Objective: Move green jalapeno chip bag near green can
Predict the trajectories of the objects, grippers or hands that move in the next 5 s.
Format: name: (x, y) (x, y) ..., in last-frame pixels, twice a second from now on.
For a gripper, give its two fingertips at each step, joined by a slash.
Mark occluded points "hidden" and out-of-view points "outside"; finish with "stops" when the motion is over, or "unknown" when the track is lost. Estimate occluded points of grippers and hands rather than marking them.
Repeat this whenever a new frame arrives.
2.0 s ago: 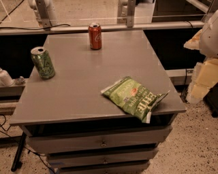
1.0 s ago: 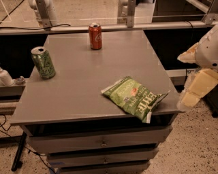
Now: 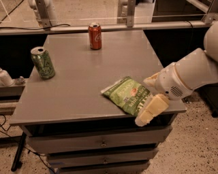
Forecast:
green jalapeno chip bag: (134, 98) (132, 99) (130, 99) (128, 94) (127, 85) (128, 94) (128, 97) stops
robot gripper: (139, 123)/(144, 81) (134, 117)/(139, 88) (133, 99)/(135, 87) (130, 83)/(130, 80) (124, 73)/(124, 71) (111, 66)/(110, 63) (107, 64)/(106, 61) (109, 66)/(108, 63) (118, 72)/(116, 70) (119, 90)/(127, 70) (123, 106)/(137, 69)

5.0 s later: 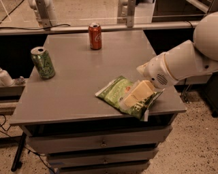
green jalapeno chip bag: (128, 97) (128, 98) (125, 101) (121, 92) (113, 77) (94, 66) (77, 63) (67, 68) (64, 72) (67, 77) (67, 79)
robot gripper: (123, 106)/(137, 69) (126, 110)/(137, 78) (127, 107)/(132, 89) (124, 88)/(126, 81) (115, 70)/(116, 67) (95, 57)/(96, 54) (77, 54)/(78, 51) (67, 59)/(68, 56) (63, 64)/(64, 61) (62, 70)/(66, 60) (61, 77)/(69, 56)

